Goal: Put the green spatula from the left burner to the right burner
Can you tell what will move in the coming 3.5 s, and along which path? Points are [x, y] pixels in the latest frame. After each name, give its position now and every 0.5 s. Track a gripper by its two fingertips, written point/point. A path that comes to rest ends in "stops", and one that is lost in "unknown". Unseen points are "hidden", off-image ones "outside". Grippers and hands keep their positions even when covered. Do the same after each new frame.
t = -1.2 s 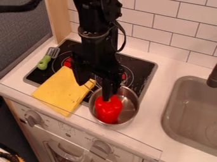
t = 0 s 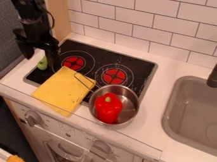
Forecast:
green-handled spatula: [48, 58] [46, 57] [43, 56] [38, 50] [78, 40] [123, 37] [137, 61] [134, 70]
black robot gripper: [29, 58]/[51, 66] [28, 59]/[48, 66] [31, 62]/[46, 67] [30, 56]/[41, 60] [72, 46]/[82, 50] [116, 42]/[126, 46] [131, 66]/[141, 70] [125, 71]/[145, 77]

